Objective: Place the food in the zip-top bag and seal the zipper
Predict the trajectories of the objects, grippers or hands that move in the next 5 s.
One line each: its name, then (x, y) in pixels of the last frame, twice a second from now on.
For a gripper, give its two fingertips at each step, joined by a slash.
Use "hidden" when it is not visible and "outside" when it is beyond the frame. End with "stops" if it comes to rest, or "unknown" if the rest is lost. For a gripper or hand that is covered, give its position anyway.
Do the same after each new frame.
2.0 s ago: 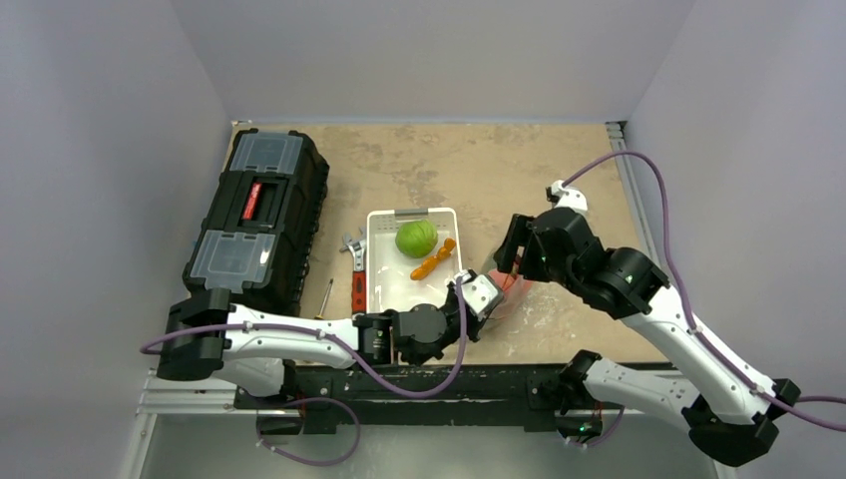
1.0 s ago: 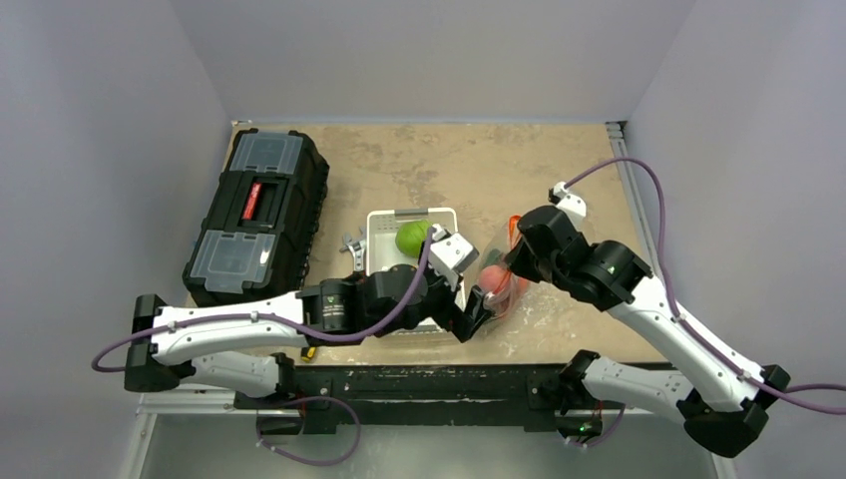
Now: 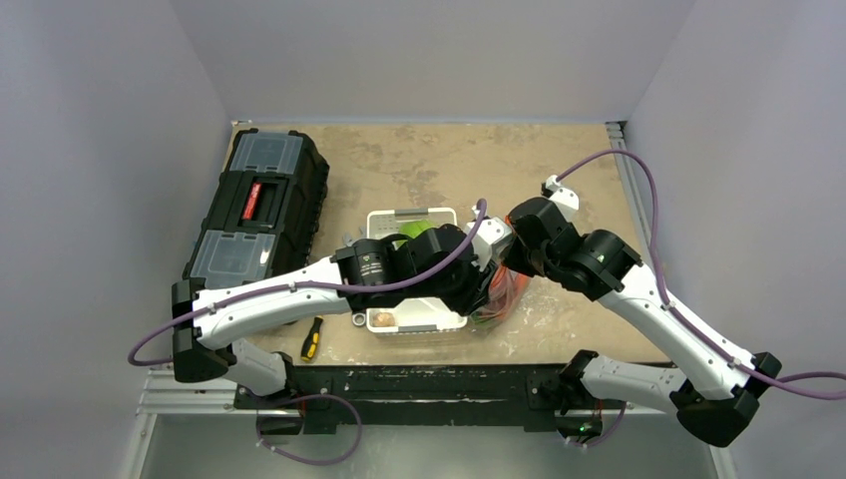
robot's left gripper: (479, 291)/(488, 300) (482, 284)/(491, 293) (484, 285)/(487, 289) (489, 280)/(492, 283) (486, 283)/(488, 286) (487, 287)/(490, 289) (493, 289)/(495, 291) (498, 286)/(502, 289) (489, 272)/(508, 288) (480, 269)/(499, 285) (447, 250)/(470, 268)

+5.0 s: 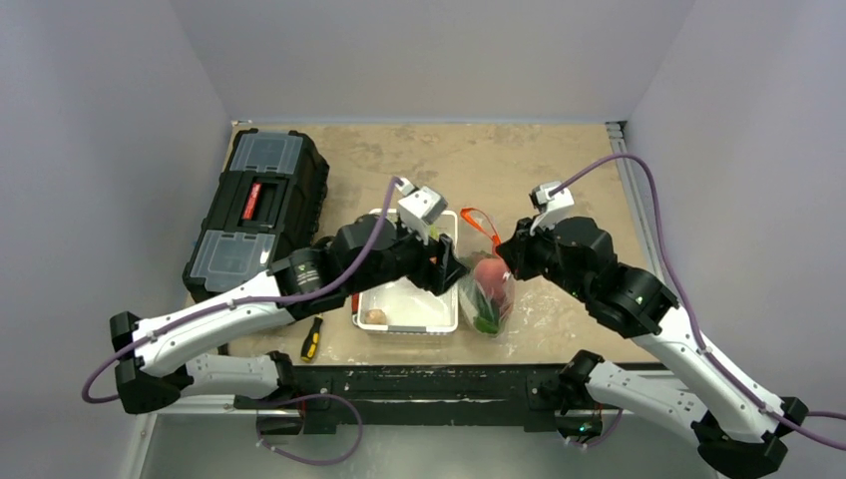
clear zip-top bag of food with orange zipper: (485, 275) (504, 267) (513, 267) (517, 269) (514, 271) (517, 282) (510, 301) (446, 324) (435, 317) (430, 319) (425, 312)
white plastic basket: (410, 270) (410, 270) (410, 270) (410, 269) (412, 261) (420, 225) stops
round green cabbage: (416, 238) (416, 238) (416, 238) (417, 238) (419, 234) (431, 206) stops
slim orange food piece: hidden (431, 261) (431, 261) (431, 260) (434, 255) (446, 224) stops
small beige garlic bulb: (377, 316) (377, 316) (377, 316) (377, 315) (378, 302) (389, 253) (387, 251) hidden hidden hidden hidden
robot's left gripper: (447, 249)/(469, 268) (434, 273)/(456, 286) (411, 260)/(447, 269) (396, 220)/(436, 224) (405, 206)/(441, 207) (413, 163)/(449, 164) (418, 172)/(449, 176) (413, 230)/(428, 266) (415, 261)/(427, 289) (420, 282)/(421, 283) (418, 281)/(418, 282)
robot's right gripper: (498, 247)/(500, 246) (520, 235)/(521, 235) (533, 236)/(535, 236) (535, 237)/(537, 236) (535, 237)/(537, 237) (536, 246)/(538, 246) (520, 265)/(522, 264) (452, 285)/(452, 284) (433, 286)/(434, 284) (442, 283)/(460, 260) (449, 305)/(475, 273)

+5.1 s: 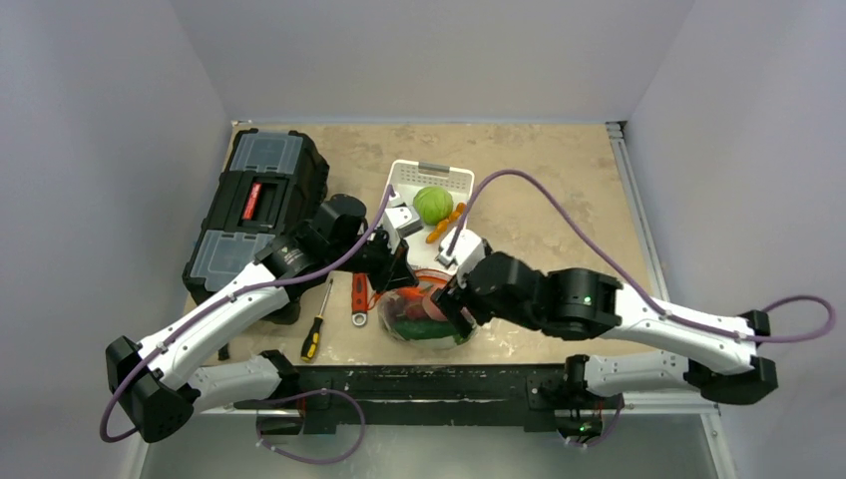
clear zip-top bag of food with orange zipper: (424, 311) (424, 308) (445, 330) (446, 336) (447, 337) (446, 339) (441, 337) (438, 335) (434, 334) stops
robot's left gripper: (418, 281)/(418, 282) (415, 279)/(416, 282) (428, 275)/(432, 312) (450, 284)/(448, 309) (445, 302)/(445, 304) (442, 299)/(440, 313) (446, 284)/(445, 300) (445, 301)/(445, 302) (440, 298)/(440, 300) (439, 303)/(439, 305) (436, 305)/(436, 307)
robot's right gripper: (444, 308)/(471, 277) (467, 280)/(469, 277) (458, 303)/(459, 300) (452, 307)/(453, 304) (452, 311)/(457, 301) (455, 309)/(456, 306) (462, 308)/(463, 305) (459, 313)/(467, 298) (459, 310)/(475, 285) (454, 307)/(458, 298) (448, 304)/(450, 301)

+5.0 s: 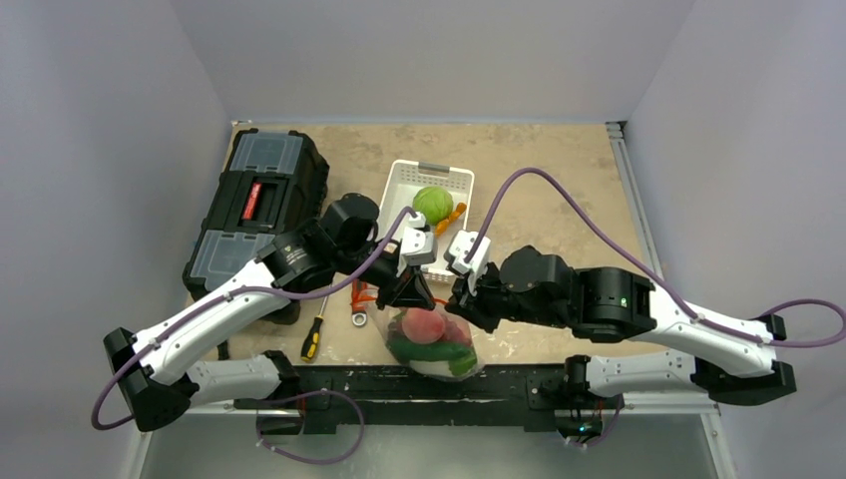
clear zip-top bag of food with orange zipper: (431, 339) (430, 341) (428, 341) (431, 344) (430, 339) (430, 334) (432, 332) (431, 330) (439, 322) (452, 311) (463, 305)
robot's left gripper: (436, 305)/(435, 307) (429, 311)/(429, 313) (425, 312)/(425, 314) (429, 308)/(429, 310) (430, 308)/(430, 310) (432, 301)/(430, 310) (442, 282)/(439, 305) (446, 286)/(445, 297) (447, 285)/(447, 289) (442, 280)/(443, 284) (439, 280)/(440, 283)
robot's right gripper: (447, 304)/(449, 300) (430, 302)/(432, 298) (423, 301)/(425, 295) (443, 314)/(461, 278) (443, 310)/(454, 292) (444, 302)/(445, 300) (446, 299)/(447, 297) (442, 297)/(443, 295) (456, 284)/(457, 283) (484, 266)/(486, 265) (510, 268)/(512, 268)

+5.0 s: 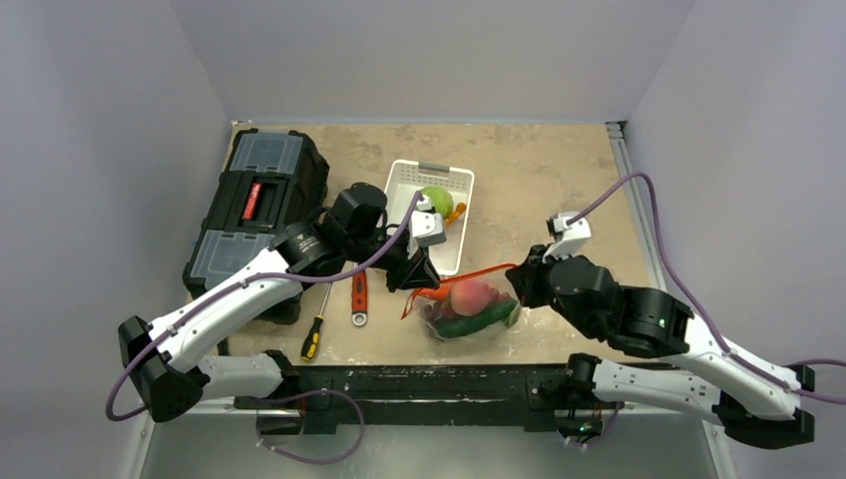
clear zip-top bag of food with orange zipper: (464, 304) (445, 318) (442, 321) (442, 330) (441, 331) (444, 333) (453, 308) (483, 302) (500, 293) (529, 280) (564, 268)
robot's left gripper: (439, 281)/(439, 284) (436, 290)/(436, 294) (436, 292)/(436, 296) (436, 297)/(436, 300) (435, 298)/(435, 302) (435, 298)/(435, 302) (438, 282)/(439, 286) (436, 277)/(437, 281) (431, 266)/(435, 289) (408, 231)/(422, 261) (400, 222)/(418, 252)
robot's right gripper: (507, 270)/(509, 270) (447, 308)/(476, 278) (457, 287)/(493, 257) (437, 314)/(454, 277) (435, 316)/(443, 294) (445, 303)/(446, 301) (470, 277)/(472, 276) (501, 270)/(503, 270) (517, 267)/(519, 267) (543, 248)/(545, 248) (600, 219)/(602, 219)

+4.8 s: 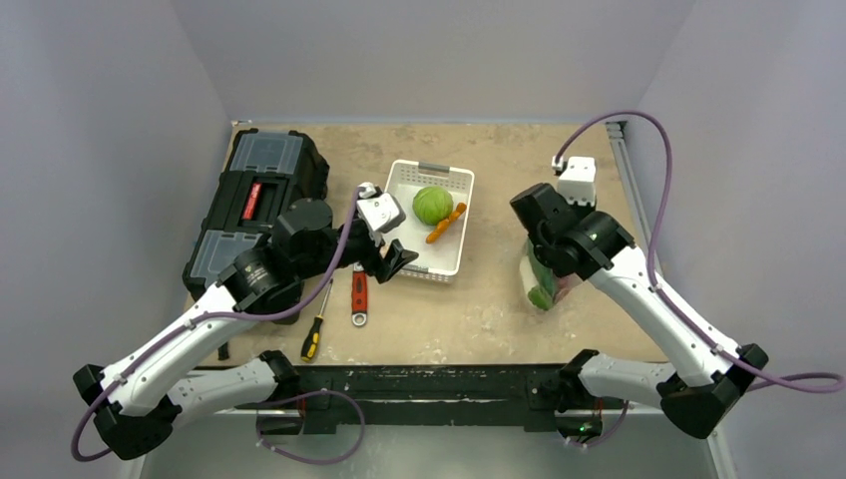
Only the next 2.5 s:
clear zip-top bag of food with orange zipper: (550, 266) (594, 271) (562, 274) (535, 277) stops
robot's left gripper: (400, 223)/(418, 253) (399, 222)/(417, 251) (395, 218)/(414, 247) (393, 218)/(414, 245) (361, 207)/(388, 233) (258, 229)/(286, 249)
robot's right gripper: (584, 223)/(586, 224) (616, 222)/(618, 222) (490, 263)/(492, 262) (481, 272)/(498, 268) (492, 244)/(533, 237) (593, 223)/(629, 225)

